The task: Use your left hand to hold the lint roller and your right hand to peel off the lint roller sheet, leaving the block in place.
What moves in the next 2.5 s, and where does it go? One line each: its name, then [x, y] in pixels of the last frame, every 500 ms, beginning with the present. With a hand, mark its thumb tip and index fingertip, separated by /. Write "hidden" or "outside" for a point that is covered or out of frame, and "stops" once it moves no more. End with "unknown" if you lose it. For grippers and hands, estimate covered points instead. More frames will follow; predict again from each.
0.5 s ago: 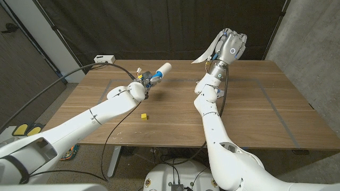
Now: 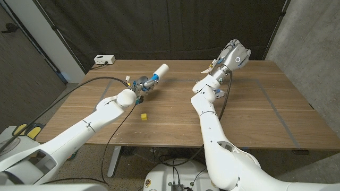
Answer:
lint roller with blue handle: [157, 75] [167, 64] [160, 54] [143, 51] [121, 52] [116, 55]
white lint roller sheet: [216, 60] [219, 65] [224, 71] [222, 72] [218, 72] [222, 72]
left robot hand: [157, 81]/[155, 84] [168, 71]/[165, 77] [163, 64]/[162, 70] [150, 59]/[152, 66] [132, 57]/[139, 64] [126, 61]/[131, 62]
right robot hand: [229, 45]/[230, 44] [234, 54]/[234, 53] [233, 60]/[234, 60] [232, 63]/[233, 64] stops

